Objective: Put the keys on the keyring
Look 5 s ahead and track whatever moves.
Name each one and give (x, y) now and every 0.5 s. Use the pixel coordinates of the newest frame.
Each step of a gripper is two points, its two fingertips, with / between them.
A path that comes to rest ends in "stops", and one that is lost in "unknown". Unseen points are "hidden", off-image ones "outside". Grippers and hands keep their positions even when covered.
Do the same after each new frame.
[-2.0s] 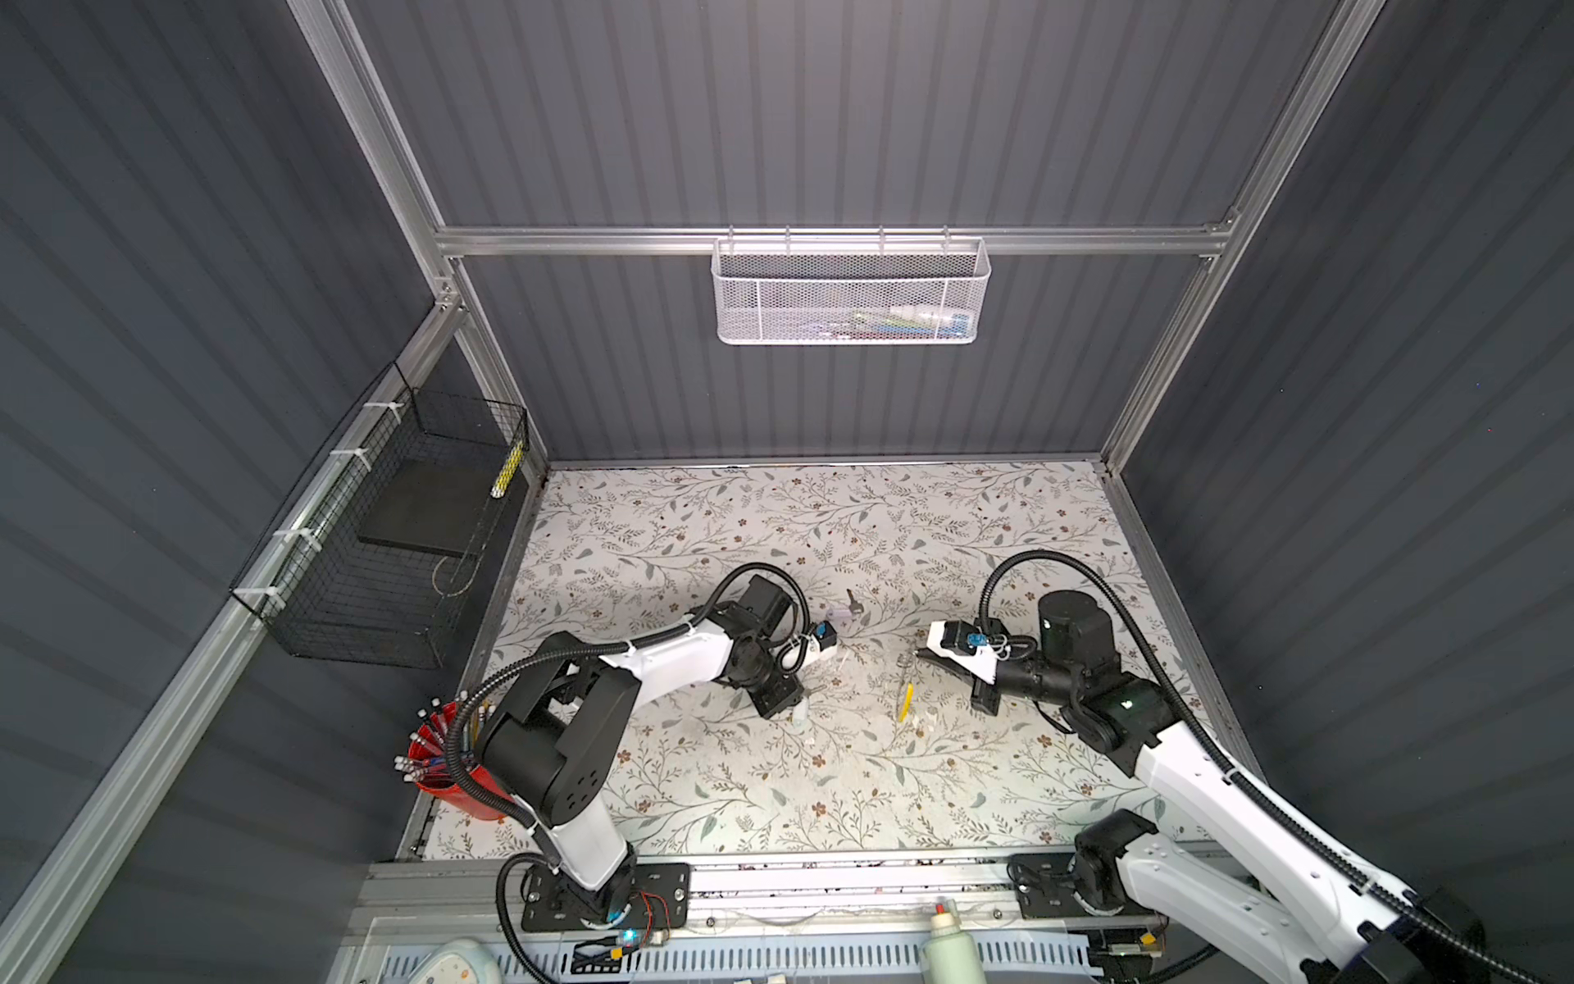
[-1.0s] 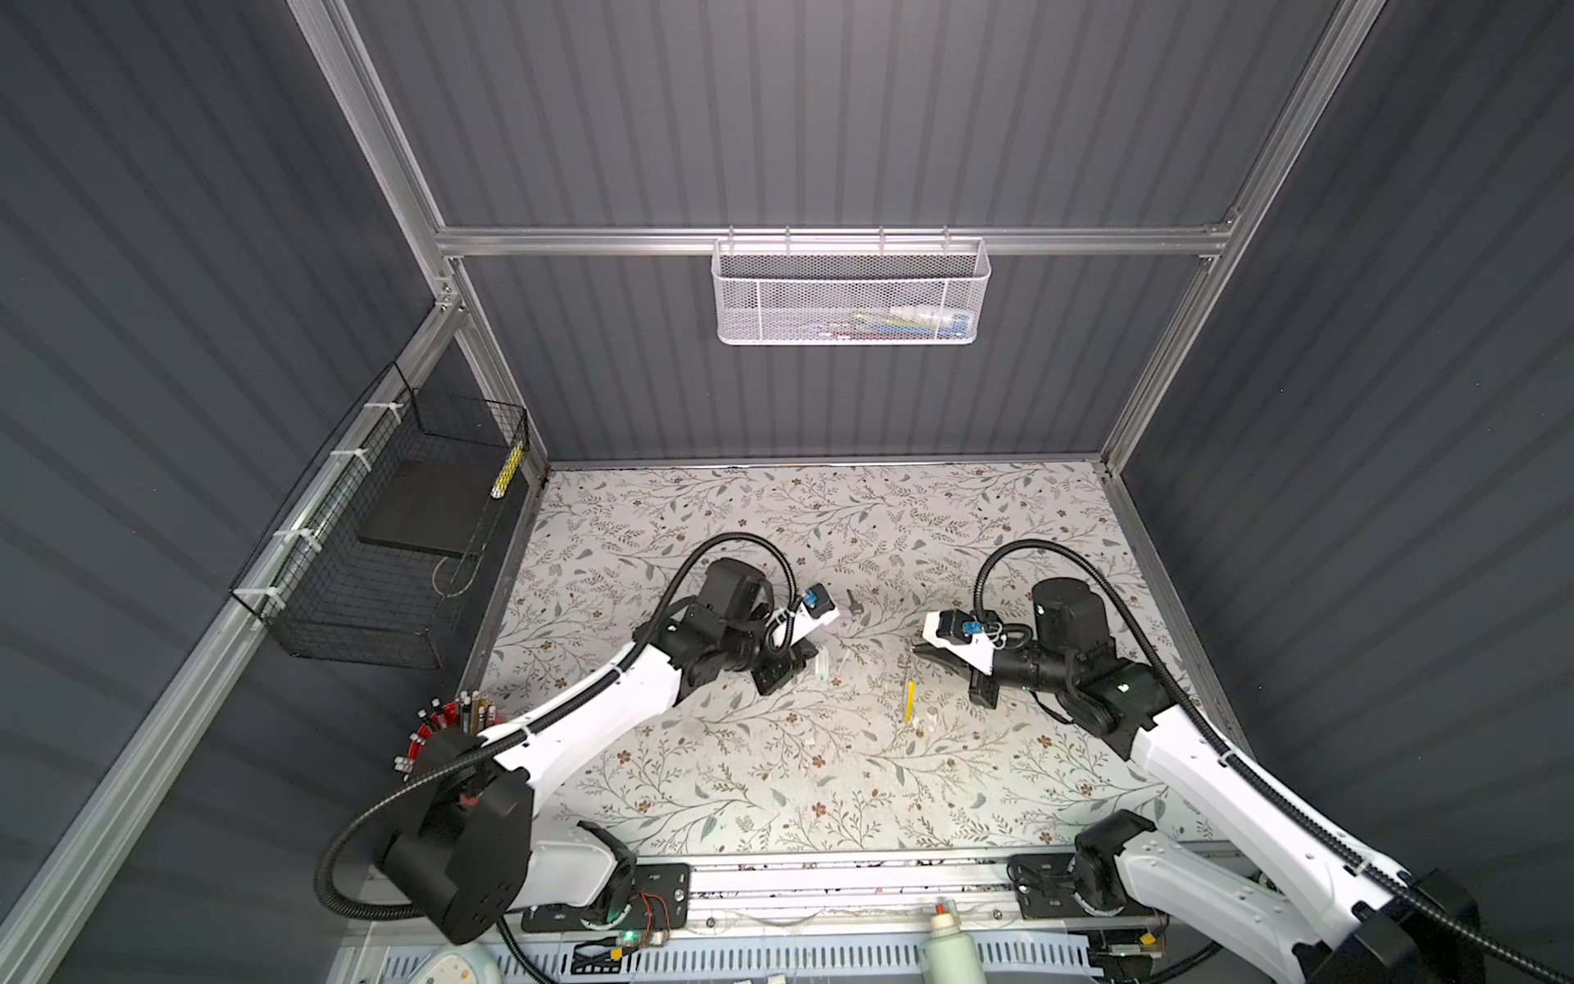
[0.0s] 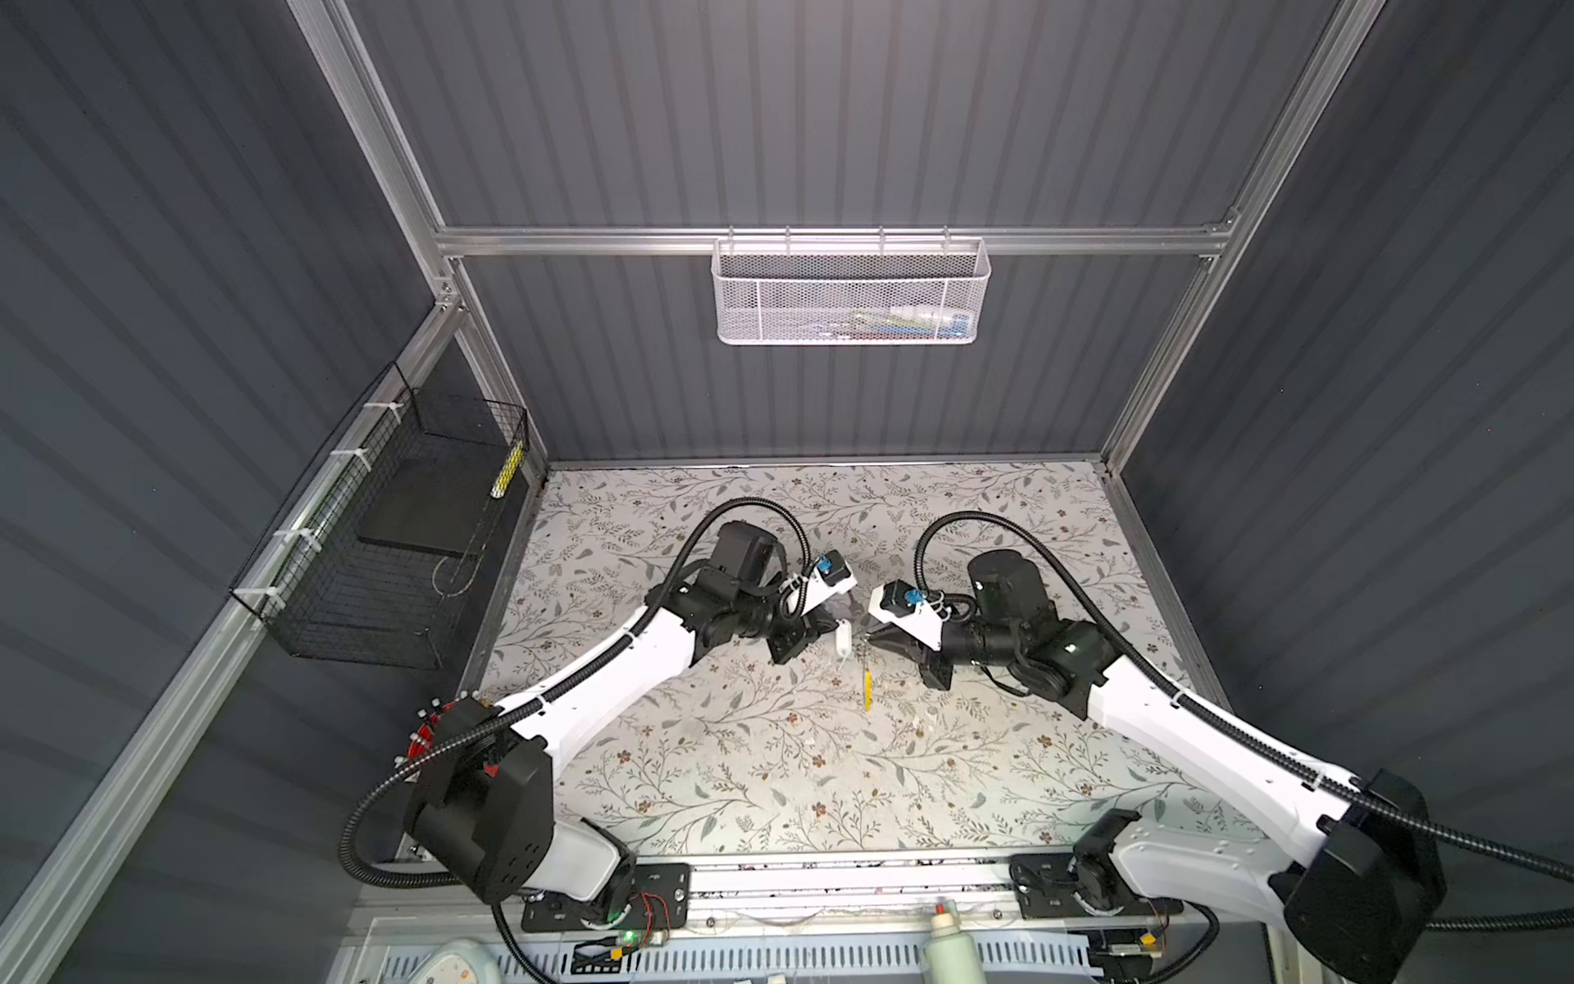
metal keyring with yellow sleeve: (868, 676) (858, 672) (867, 653) (883, 670) (877, 681) (878, 685) (877, 689) (878, 698) (891, 702) (880, 691) (885, 679)
robot's left gripper: (835, 627)/(835, 627) (848, 621)/(848, 621) (852, 623)/(852, 623) (851, 626)/(852, 626) (865, 635)/(865, 636) (871, 638)/(871, 638) (877, 648)/(877, 649) (877, 655)/(877, 655) (876, 659)/(876, 660) (880, 644)/(879, 665) (867, 626)/(870, 649)
robot's right gripper: (871, 640)/(871, 639) (861, 632)/(861, 632) (882, 625)/(882, 625) (894, 639)/(894, 639) (893, 649)/(893, 649) (892, 651)/(892, 651) (891, 655)/(891, 655) (894, 659)/(894, 659) (896, 660)/(896, 660) (894, 646)/(894, 646) (891, 640)/(891, 640)

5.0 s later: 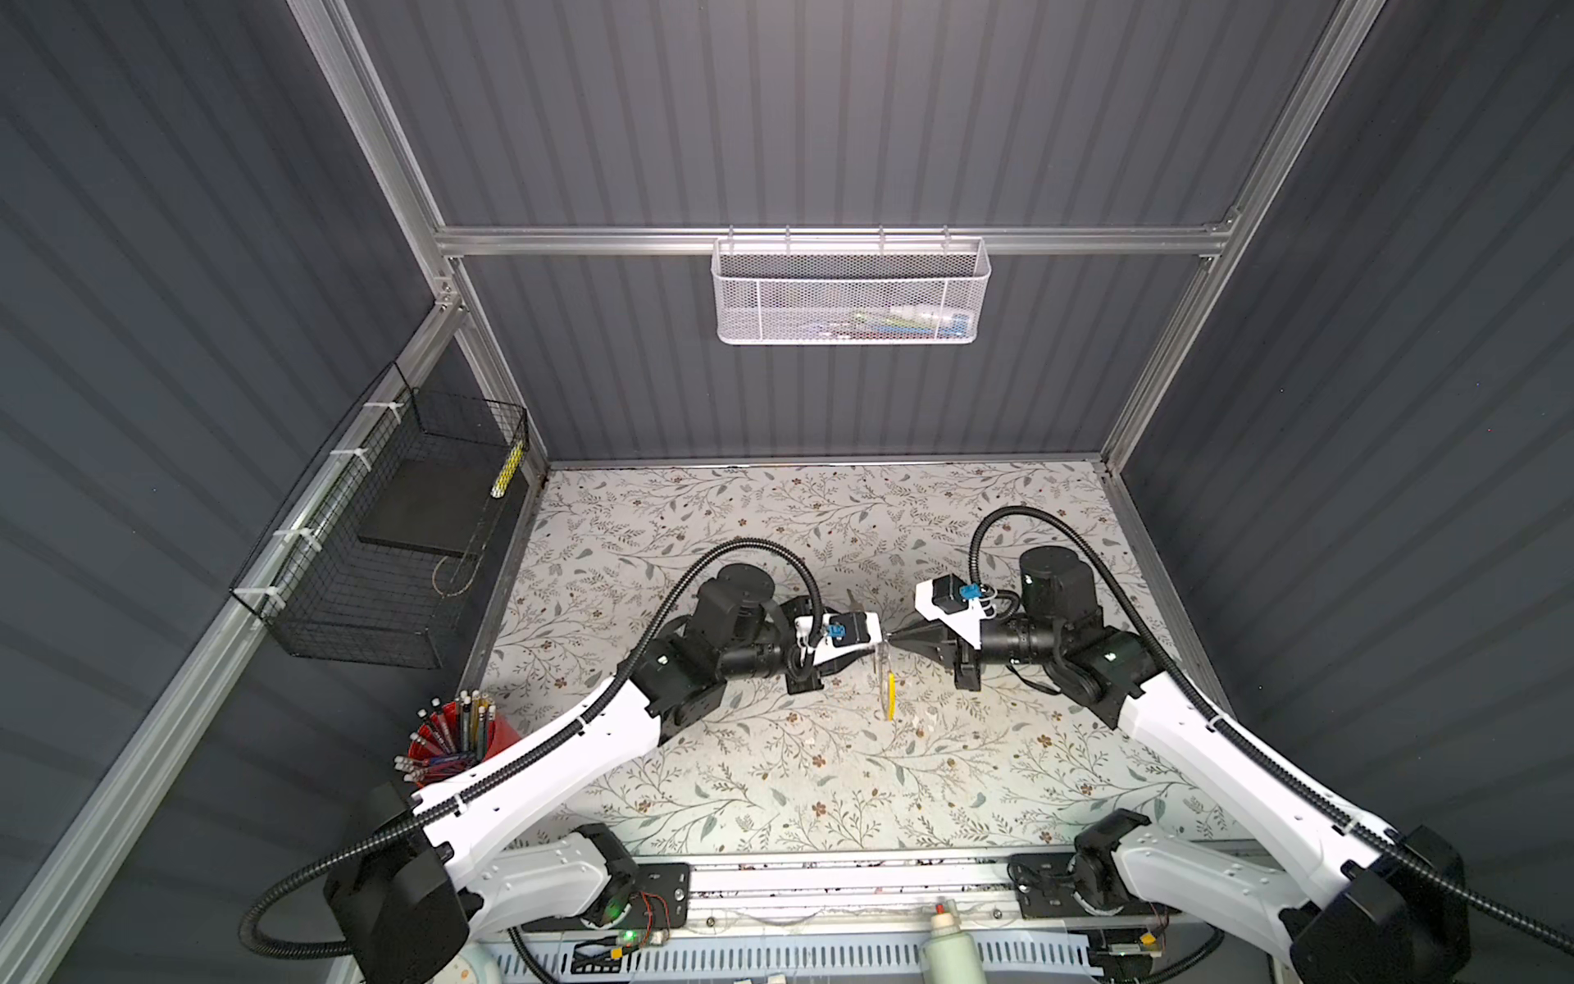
robot's right gripper: (891, 640)/(891, 640) (892, 638)/(892, 638) (889, 640)/(889, 640) (899, 640)/(902, 624) (913, 632)/(918, 615) (905, 632)/(909, 618) (903, 629)/(904, 625) (901, 628)/(901, 628) (898, 620)/(898, 620) (896, 610)/(896, 610) (894, 608)/(894, 608)

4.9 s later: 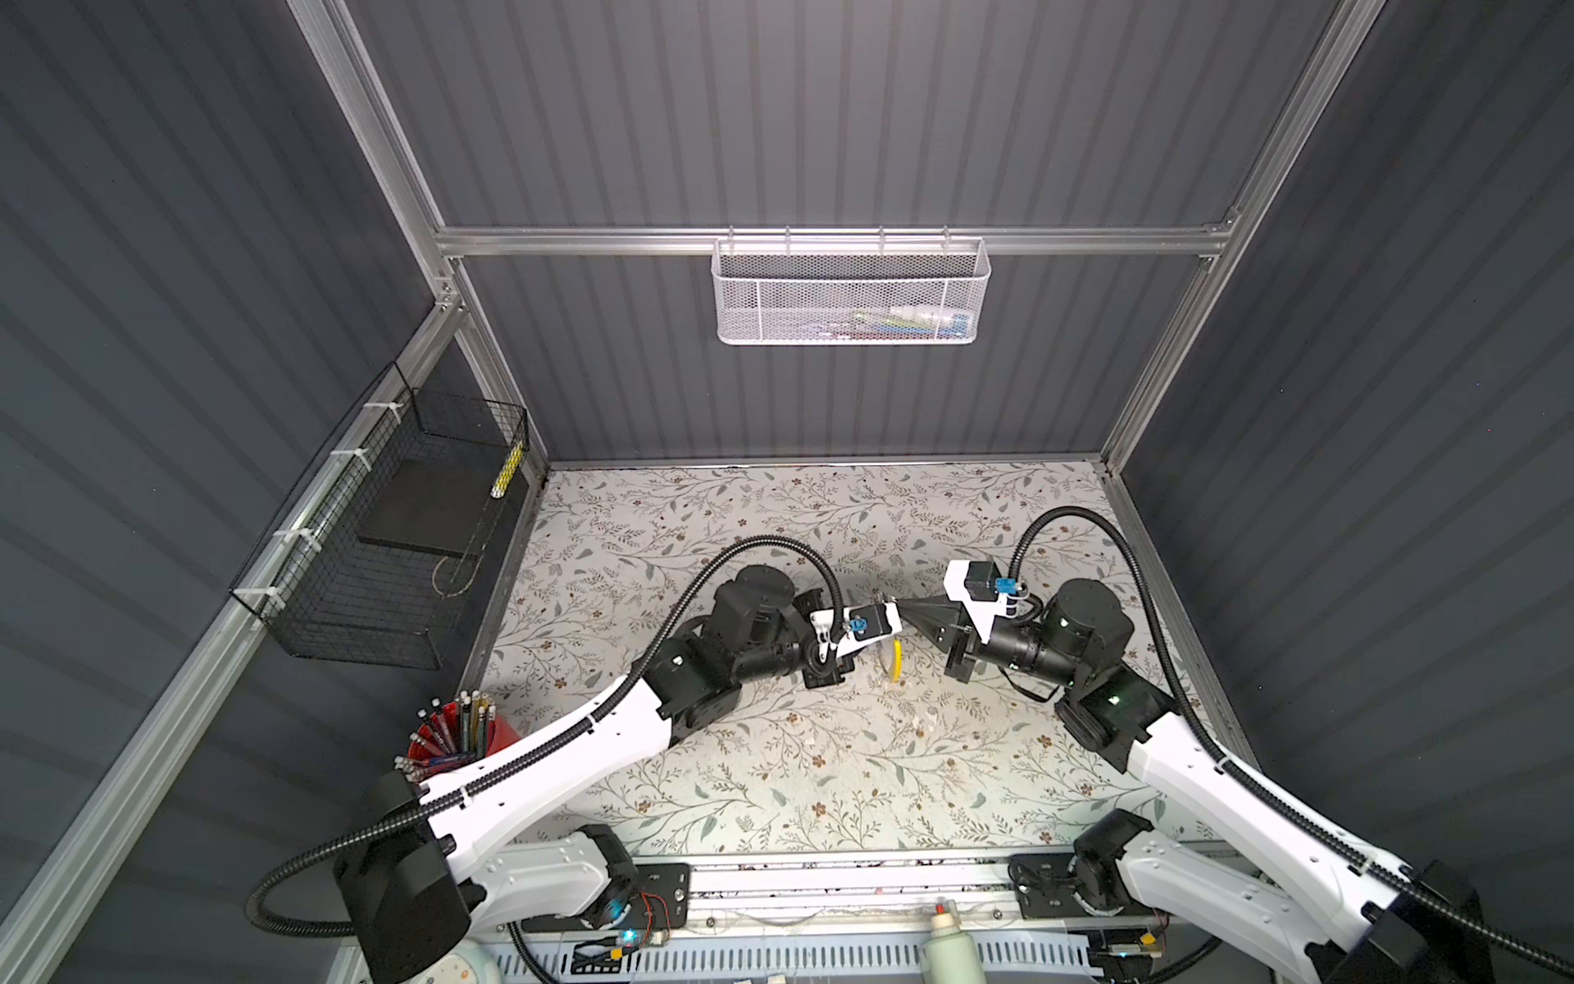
robot's right gripper: (894, 606)/(894, 606) (890, 620)/(890, 620) (889, 626)/(889, 626) (889, 607)/(889, 607) (891, 608)/(891, 608) (891, 618)/(891, 618) (892, 622)/(892, 622) (904, 629)/(908, 614) stops

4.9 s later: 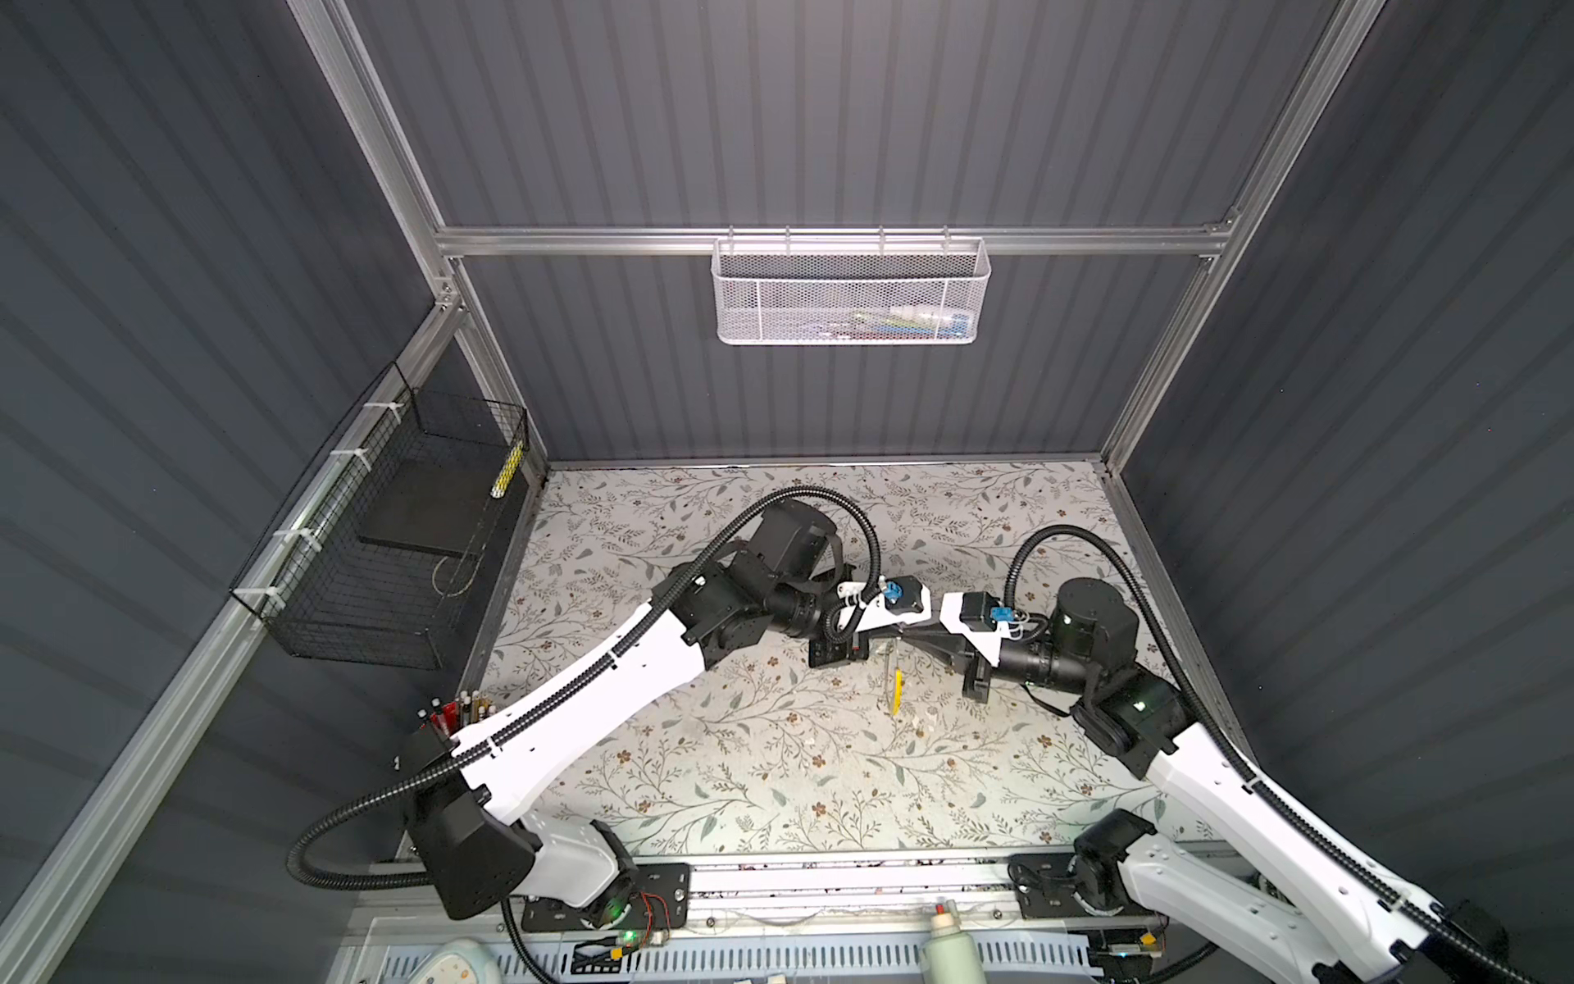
metal keyring with yellow sleeve: (895, 674) (890, 672) (890, 661) (881, 649) (880, 643) (878, 650) (903, 656) (901, 653) (895, 653) (894, 670) (899, 673)
robot's left gripper: (898, 634)/(898, 635) (884, 607)/(889, 639) (875, 606)/(882, 629) (883, 617)/(884, 619) (885, 606)/(890, 624) (877, 600)/(883, 619) (889, 607)/(892, 621) (893, 615)/(893, 616) (899, 604)/(899, 605) (900, 629)/(900, 629) (902, 631)/(902, 632)
robot's right gripper: (903, 635)/(903, 634) (901, 631)/(901, 631) (902, 615)/(902, 615) (899, 605)/(899, 605) (900, 605)/(900, 605) (901, 610)/(901, 610) (900, 614)/(900, 614) (900, 612)/(901, 611) (918, 620)/(923, 605) (913, 626)/(918, 612) (908, 624)/(910, 617)

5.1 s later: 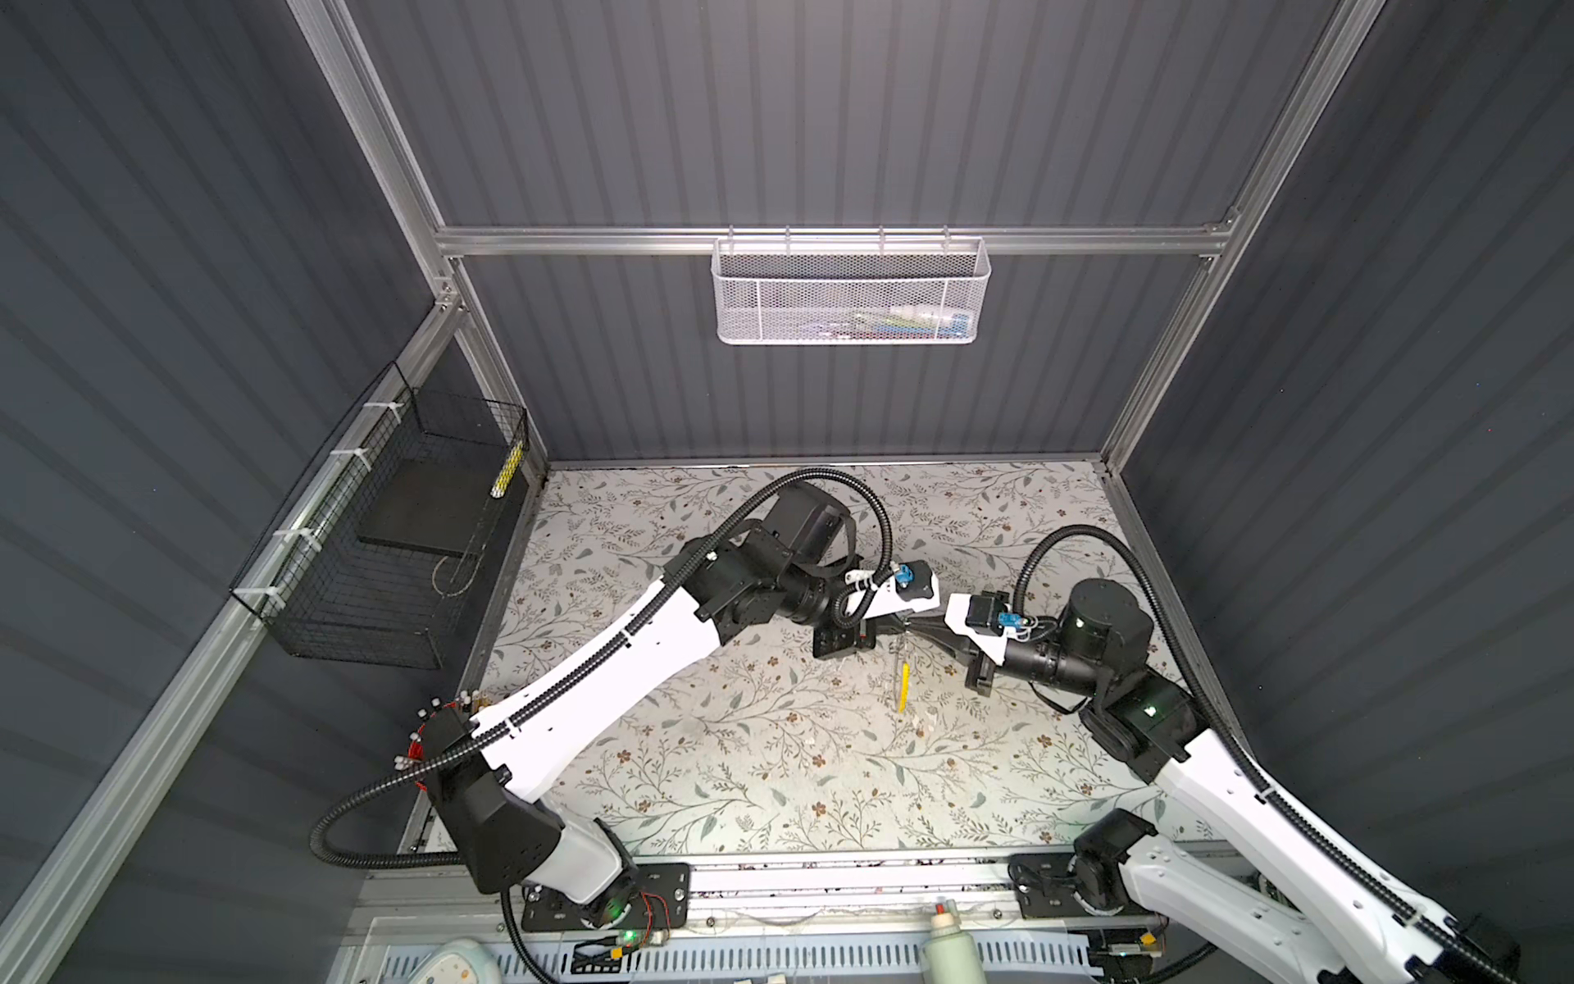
metal keyring with yellow sleeve: (900, 674) (895, 659) (890, 652) (893, 650) (900, 640) (899, 637) (897, 648) (895, 659) (900, 662) stops
robot's left gripper: (901, 630)/(901, 631) (882, 617)/(886, 649) (891, 602)/(899, 631) (900, 605)/(901, 608) (905, 604)/(906, 609) (878, 585)/(887, 608) (897, 595)/(901, 613) (899, 614)/(900, 620) (902, 620)/(902, 620) stops
robot's right gripper: (908, 623)/(908, 621) (909, 620)/(909, 620) (907, 609)/(907, 609) (906, 598)/(906, 598) (911, 590)/(911, 590) (910, 595)/(910, 595) (903, 611)/(903, 611) (903, 615)/(903, 615) (906, 617)/(908, 610) (923, 629)/(928, 609) (925, 631)/(928, 618)

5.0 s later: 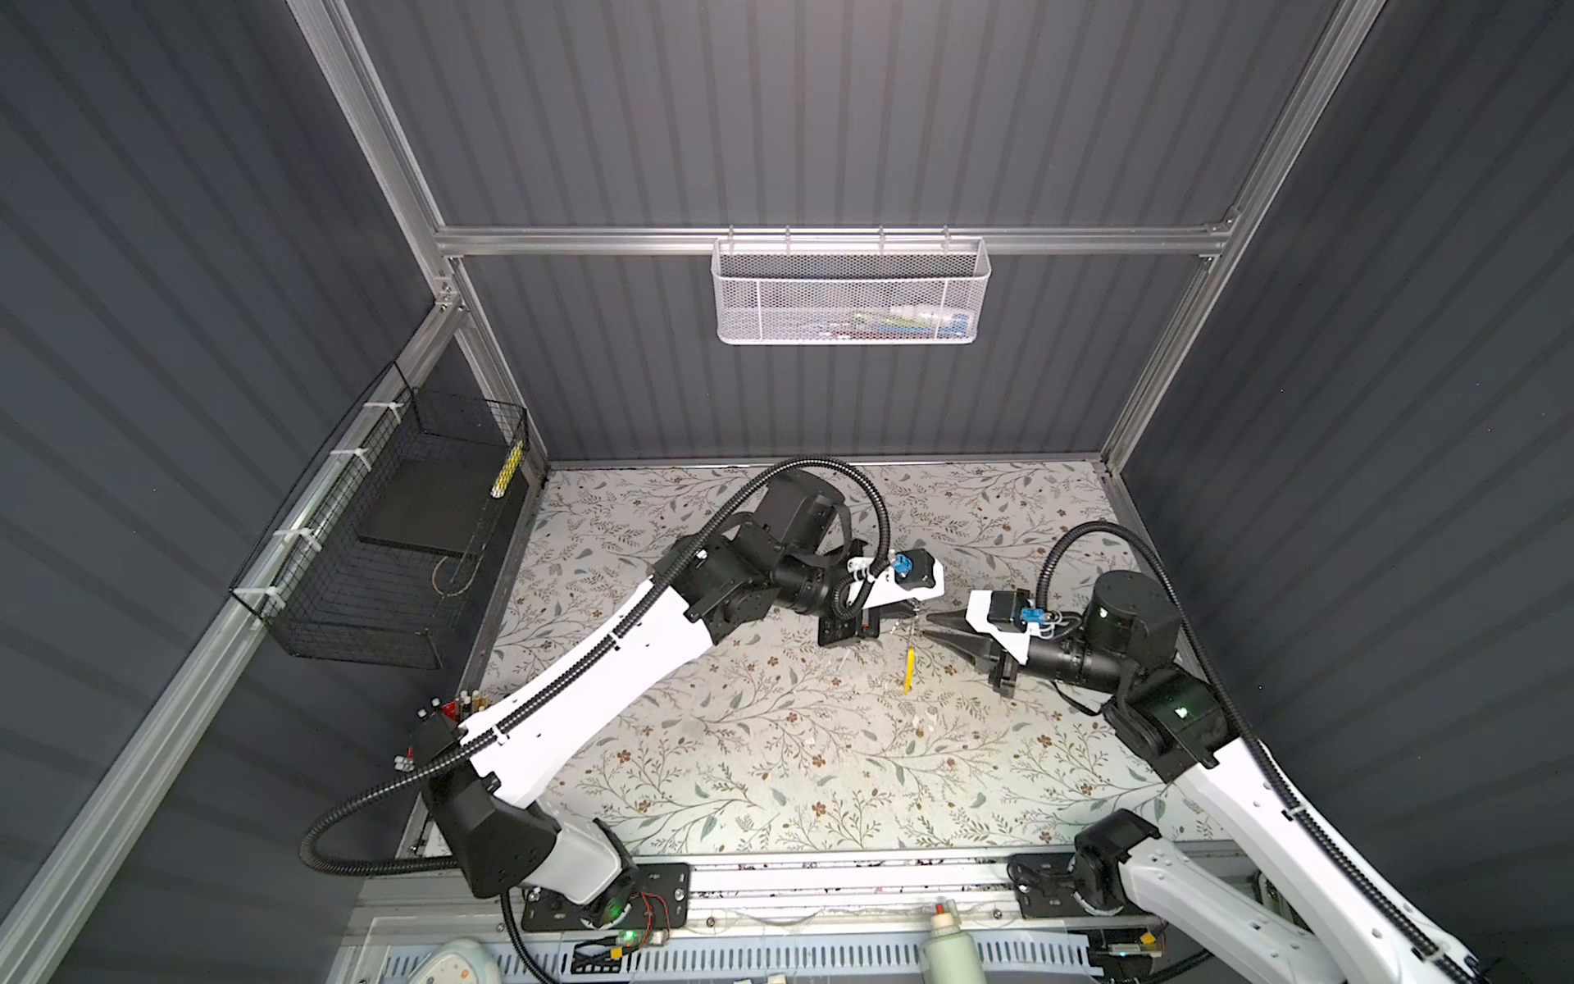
small key with white tag: (917, 620) hidden hidden hidden (910, 632) (908, 612) (912, 603) hidden (914, 639) (910, 695) (910, 620)
robot's left gripper: (912, 614)/(912, 615) (911, 627)/(911, 628) (911, 627)/(911, 628) (911, 629)/(911, 629) (882, 597)/(886, 624) (897, 602)/(903, 626) (907, 607)/(908, 608) (913, 614)/(914, 616) (898, 603)/(902, 617) (893, 596)/(897, 613) (904, 609)/(906, 618)
robot's right gripper: (925, 631)/(928, 618) (924, 624)/(927, 610) (919, 624)/(920, 622) (918, 627)/(918, 627) (918, 623)/(918, 623) (919, 605)/(919, 605) (918, 598)/(918, 598) (918, 597)/(918, 597) (918, 602)/(918, 602) (914, 611)/(914, 611) (912, 616)/(912, 616)

